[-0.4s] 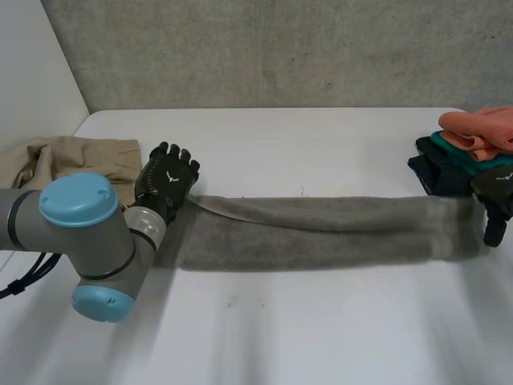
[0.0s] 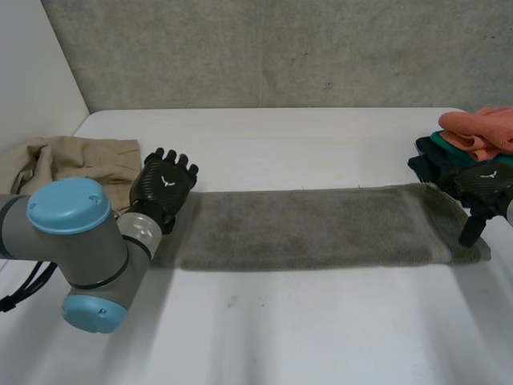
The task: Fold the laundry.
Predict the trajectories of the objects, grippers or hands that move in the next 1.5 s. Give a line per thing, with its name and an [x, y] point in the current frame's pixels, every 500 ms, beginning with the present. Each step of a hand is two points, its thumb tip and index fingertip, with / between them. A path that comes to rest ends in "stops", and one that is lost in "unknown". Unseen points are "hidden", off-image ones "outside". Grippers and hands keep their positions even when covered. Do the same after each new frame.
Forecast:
grey towel: [321, 228] [321, 228] [324, 226] [345, 238]
left robot hand: [168, 229]/[194, 169] [164, 236]/[191, 173] [162, 235]/[190, 172] [148, 220]/[173, 151]
right robot hand: [465, 242]/[449, 191] [475, 260]/[448, 199] [488, 250]/[474, 224] [476, 207]/[451, 189]

